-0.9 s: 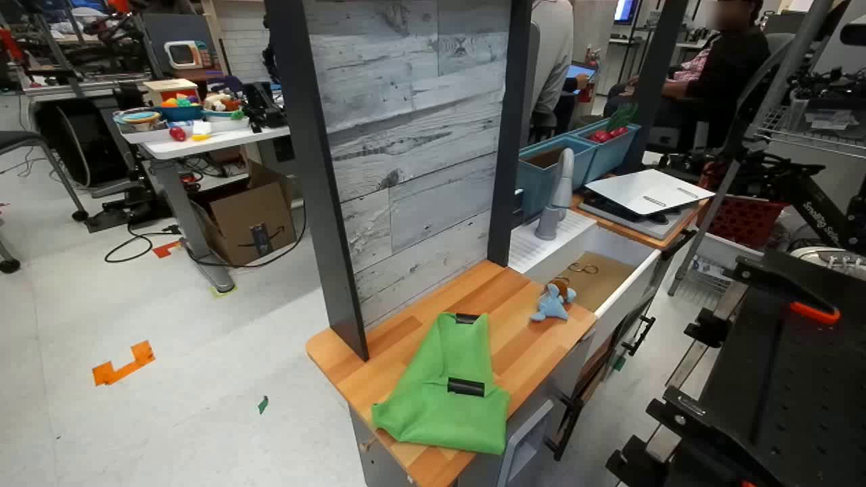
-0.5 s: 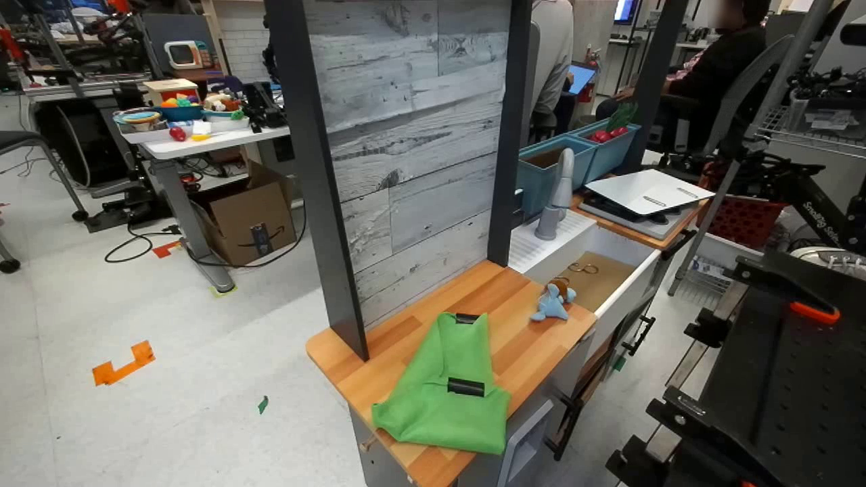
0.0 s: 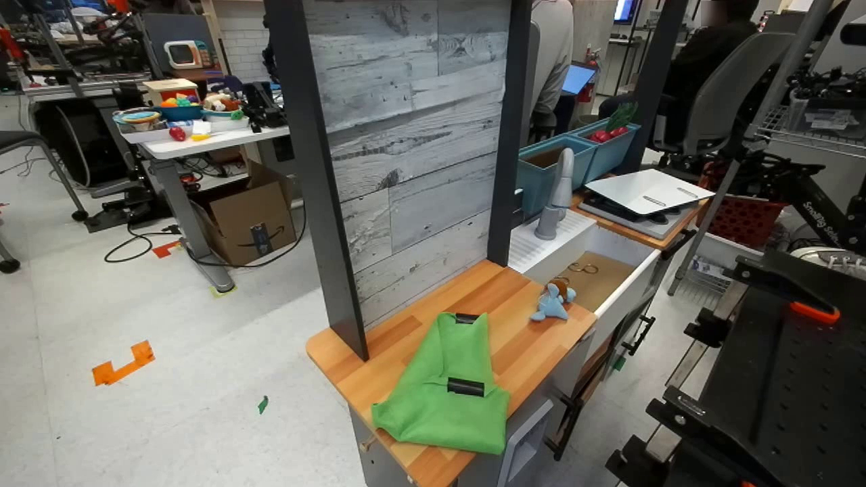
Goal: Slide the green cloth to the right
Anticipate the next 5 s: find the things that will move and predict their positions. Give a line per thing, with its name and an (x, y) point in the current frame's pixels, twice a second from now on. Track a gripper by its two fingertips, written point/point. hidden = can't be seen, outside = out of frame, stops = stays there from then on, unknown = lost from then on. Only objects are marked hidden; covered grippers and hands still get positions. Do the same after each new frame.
green cloth: (445, 388) (445, 388) (445, 388) (445, 388) (445, 388) (445, 388) (445, 388) (445, 388) (445, 388) (447, 387) (459, 368)
robot gripper: outside (800, 42)/(774, 30) (737, 130)/(721, 106) (679, 193)/(681, 161) (612, 219)/(649, 184) (542, 312)/(585, 264) (497, 369)/(533, 321) (443, 377)/(468, 345) (425, 391)/(432, 383) (427, 401)/(431, 395) (437, 383)/(441, 377)

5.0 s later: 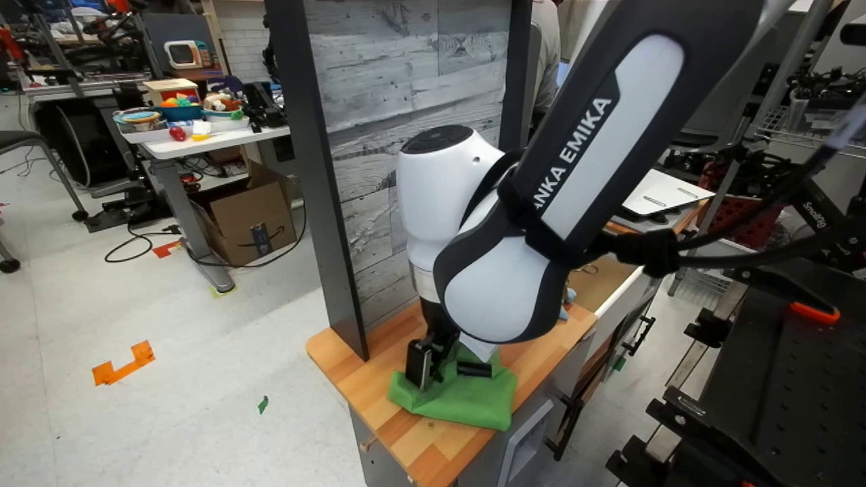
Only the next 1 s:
green cloth: (459, 368) (471, 349) (484, 331)
robot gripper: (437, 383)/(441, 377) (449, 359)/(454, 353) (462, 334)/(466, 329)

